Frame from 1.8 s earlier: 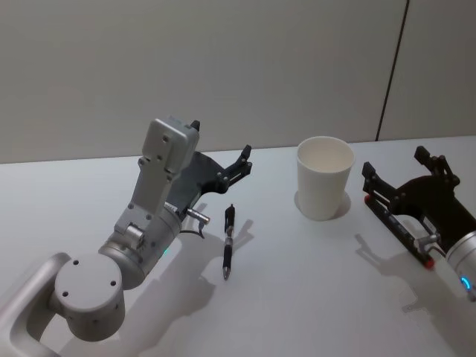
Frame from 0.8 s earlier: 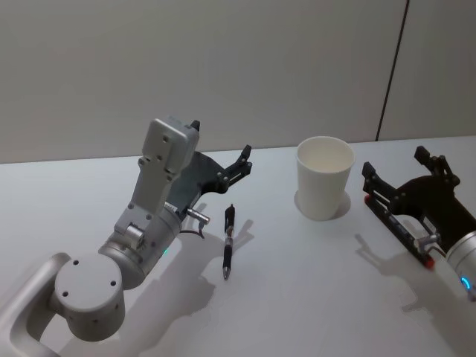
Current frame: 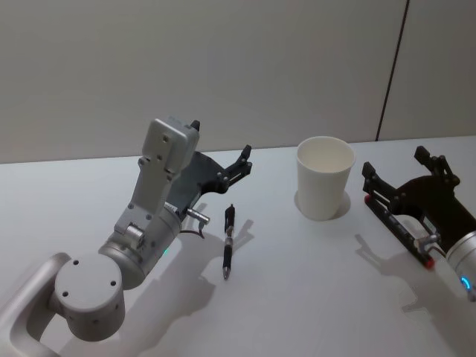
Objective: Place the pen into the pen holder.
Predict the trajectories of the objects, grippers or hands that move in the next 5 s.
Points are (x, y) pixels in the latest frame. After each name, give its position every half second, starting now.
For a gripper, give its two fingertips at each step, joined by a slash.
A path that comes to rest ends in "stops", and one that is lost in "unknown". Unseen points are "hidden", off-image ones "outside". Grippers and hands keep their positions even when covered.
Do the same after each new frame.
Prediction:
robot's right gripper: (366, 165)/(416, 149) (367, 165)/(417, 149) (377, 169)/(423, 150) (395, 179)/(438, 162) (388, 183)/(429, 170) (375, 189)/(415, 176) (364, 203)/(402, 189) (355, 212)/(392, 198) (355, 213)/(385, 201) (356, 213)/(382, 203) (357, 213)/(379, 204)

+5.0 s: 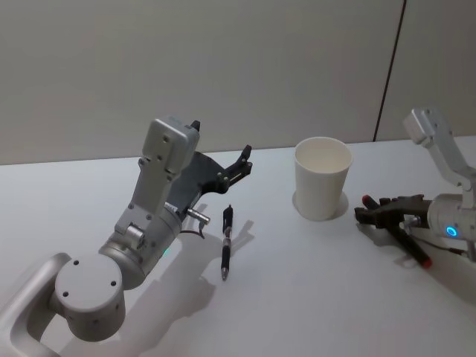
black marker with red ends: (399, 231) (399, 231) (396, 231) (396, 232) (396, 233) (398, 226) (401, 207) (398, 167) (382, 128) (355, 98) (327, 68)
robot's right gripper: (357, 213)/(379, 204) (359, 213)/(377, 205) (361, 212)/(375, 206) (363, 212)/(374, 207) (365, 211)/(373, 208) (366, 210)/(373, 207) (373, 184)/(381, 180) (371, 140)/(378, 136) (357, 91)/(365, 86) (334, 29)/(343, 24) (293, 2)/outside

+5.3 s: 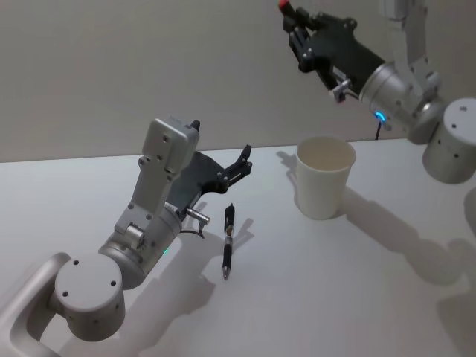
black marker with red ends: (311, 51) (307, 80) (304, 107) (305, 120) (307, 131) (315, 152) (308, 155) (307, 155) (310, 156) (312, 156) (314, 156)
white cup pen holder: (324, 177) (324, 177) (324, 177) (324, 177) (323, 176) (317, 173) stops
robot's right gripper: (287, 21)/(296, 15) (287, 56)/(295, 51) (279, 78)/(287, 73) (281, 92)/(288, 87) (281, 98)/(290, 92) (272, 105)/(297, 87) (270, 108)/(307, 83) (304, 108)/(347, 83) (322, 115)/(367, 91) (341, 138)/(388, 118) (363, 162)/(413, 145)

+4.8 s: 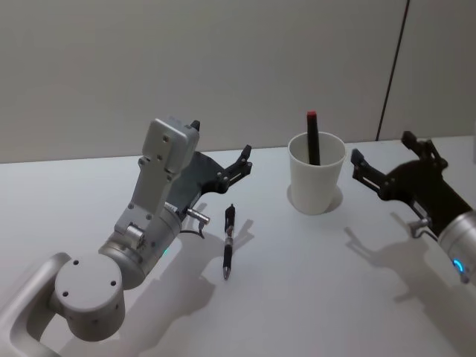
robot's left gripper: (197, 125)/(245, 150) (197, 125)/(245, 150) (199, 137)/(246, 160) (200, 183)/(247, 202) (201, 229)/(249, 245) (197, 228)/(246, 242) (200, 232)/(248, 246) (197, 236)/(245, 251) (199, 240)/(246, 255) (201, 242)/(248, 258) (202, 244)/(249, 260)
robot's right gripper: (355, 153)/(404, 135) (366, 165)/(417, 149) stops

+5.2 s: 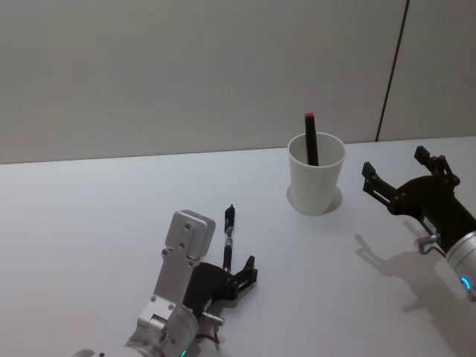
black ballpoint pen: (228, 241) (231, 241) (234, 242) (237, 241) (237, 240) (237, 239) (232, 214) (227, 183) (221, 153) (221, 144) (223, 140)
robot's left gripper: (203, 245)/(249, 262) (205, 246)/(249, 263) (216, 250)/(239, 259) (223, 255)/(229, 258) (223, 255)/(229, 258) (223, 254)/(229, 257) (233, 235)/(239, 237) (232, 200)/(239, 202) (211, 173)/(219, 174) (202, 163)/(210, 164) (208, 161)/(216, 163)
robot's right gripper: (366, 165)/(416, 149) (366, 165)/(416, 149) (366, 165)/(416, 149) (366, 165)/(416, 149) (366, 165)/(416, 149) (366, 165)/(416, 149) (366, 165)/(416, 149) (366, 165)/(416, 149) (364, 163)/(414, 147) (340, 150)/(386, 135) (311, 126)/(350, 115)

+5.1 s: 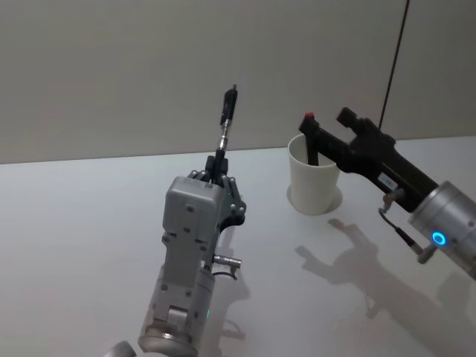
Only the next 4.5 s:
black ballpoint pen: (224, 139) (259, 135) (284, 132) (293, 131) (296, 132) stops
robot's left gripper: (213, 161)/(221, 162) (244, 156)/(252, 159) (267, 155)/(275, 158) (273, 155)/(281, 158) stops
robot's right gripper: (303, 118)/(339, 109) (284, 94)/(313, 91) (301, 116)/(333, 110) (325, 136)/(356, 130) (325, 121)/(351, 122) (323, 107)/(346, 112) (323, 103)/(345, 109) (324, 99)/(343, 108) (327, 90)/(336, 111) (301, 98)/(307, 128)

